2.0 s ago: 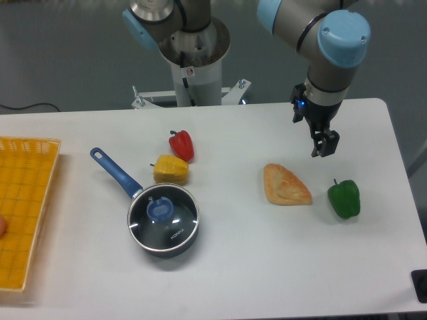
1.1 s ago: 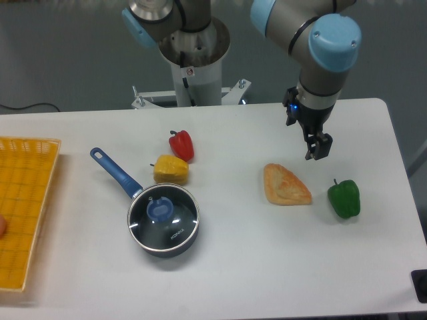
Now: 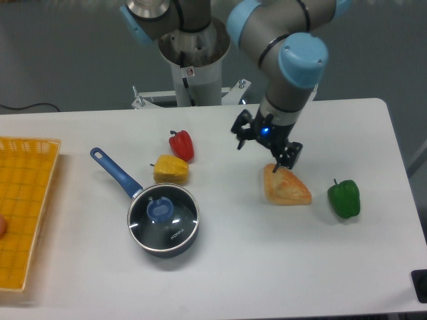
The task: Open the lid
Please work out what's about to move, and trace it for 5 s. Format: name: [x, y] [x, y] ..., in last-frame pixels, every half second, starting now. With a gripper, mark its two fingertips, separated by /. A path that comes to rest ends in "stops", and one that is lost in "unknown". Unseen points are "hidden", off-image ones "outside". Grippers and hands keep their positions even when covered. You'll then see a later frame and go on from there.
gripper: [275, 169]/[242, 148] [248, 176]/[210, 164] [228, 186]/[189, 181] [215, 191]/[177, 184] [212, 197]/[176, 189] [206, 197]/[169, 192] [193, 200]/[156, 196] [189, 207]/[151, 204] [183, 212]/[146, 210] [180, 213]/[142, 211] [176, 211]/[139, 209]

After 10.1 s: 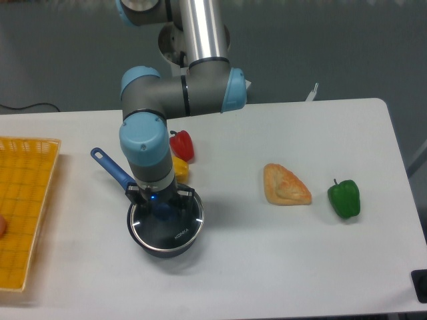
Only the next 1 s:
glass lid with blue knob: [167, 217] [180, 217] [203, 214]
gripper: [178, 212]/[154, 210] [191, 212]/[167, 206] [212, 213]/[191, 202]

